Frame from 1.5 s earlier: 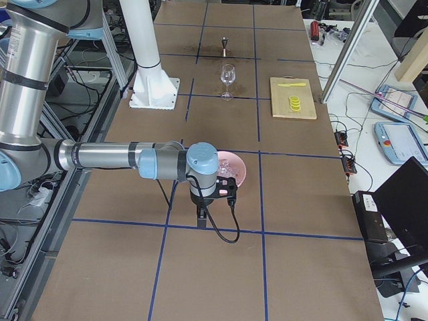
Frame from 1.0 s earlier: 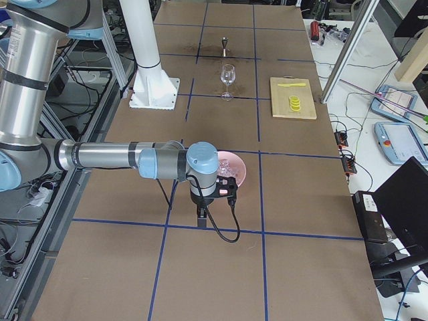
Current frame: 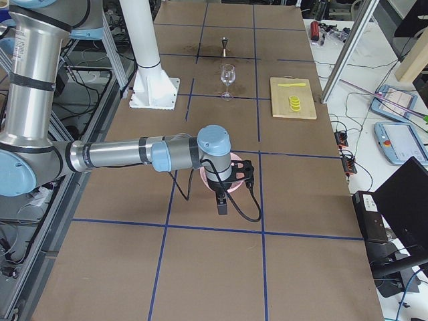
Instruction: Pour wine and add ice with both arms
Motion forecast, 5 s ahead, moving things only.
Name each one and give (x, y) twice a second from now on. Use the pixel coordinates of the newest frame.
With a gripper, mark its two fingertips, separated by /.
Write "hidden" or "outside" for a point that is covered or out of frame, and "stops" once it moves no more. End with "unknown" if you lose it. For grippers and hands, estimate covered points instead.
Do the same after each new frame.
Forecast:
robot's left gripper: outside outside outside (253, 1)/(247, 6) (248, 14)/(243, 19) (239, 26)/(235, 32) (231, 33)/(227, 39) (229, 39)/(225, 45) (228, 44)/(224, 51) (228, 48)/(225, 54) (228, 50)/(226, 53)
robot's right gripper: (223, 189)/(225, 211) (230, 183)/(231, 205) (232, 178)/(235, 200) stops

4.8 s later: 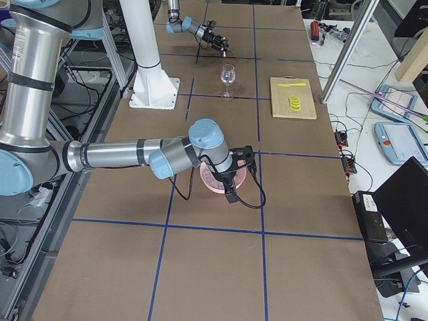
steel jigger: (225, 47) (225, 47) (225, 47) (225, 47) (225, 46) (225, 44) (225, 41) (221, 38) (216, 40) (216, 44) (218, 49)
robot's left gripper: (228, 49)/(226, 54) (227, 51)/(226, 54) (227, 51)/(225, 54) (227, 51)/(225, 53) (227, 51)/(226, 53) (227, 49)/(226, 51) (228, 43)/(227, 45) (225, 41)/(223, 43) (218, 45)/(216, 47) (219, 50)/(216, 51) (221, 57)/(218, 59)

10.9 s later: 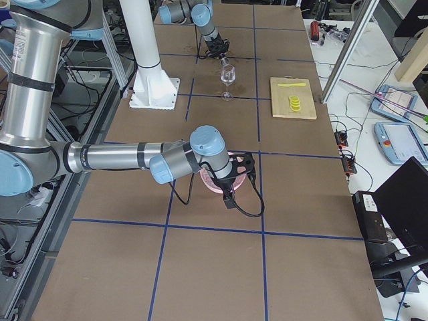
steel jigger: (223, 59) (230, 48) (236, 37) (240, 29) (241, 25) (241, 23) (238, 31) (235, 39) (233, 43) (231, 45) (230, 46)
robot's left gripper: (224, 60)/(221, 61) (230, 54)/(226, 56) (237, 42)/(234, 44) (242, 33)/(240, 35) (240, 30)/(239, 32) (243, 29)/(242, 31) (244, 36)/(243, 38) (237, 46)/(236, 47) (234, 49)/(234, 50) stops

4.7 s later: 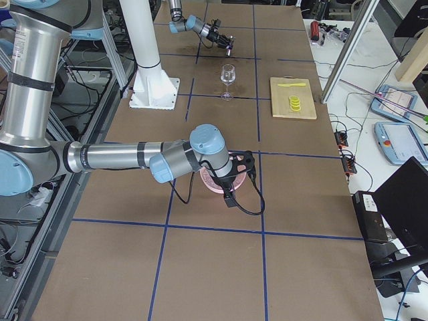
robot's left gripper: (232, 50)/(231, 51) (231, 50)/(231, 52) (231, 51)/(230, 52) (231, 51)/(230, 54) (231, 49)/(230, 53) (232, 43)/(230, 49) (233, 38)/(231, 43) (233, 31)/(230, 36) (239, 26)/(235, 33) (255, 20)/(249, 29) (268, 10)/(263, 19)

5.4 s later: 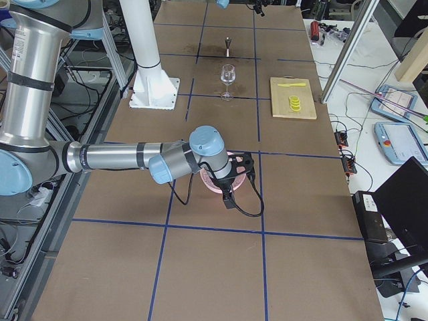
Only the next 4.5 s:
robot's left gripper: (265, 10)/(263, 19) (249, 3)/(247, 9) (237, 1)/(238, 7) outside stops
robot's right gripper: (230, 183)/(233, 205) (229, 184)/(232, 206) (229, 183)/(233, 205) (229, 178)/(233, 200) (231, 165)/(233, 186) (233, 158)/(233, 176) (229, 158)/(228, 173) (224, 164)/(224, 175) (223, 166)/(223, 176) (223, 167)/(223, 176)

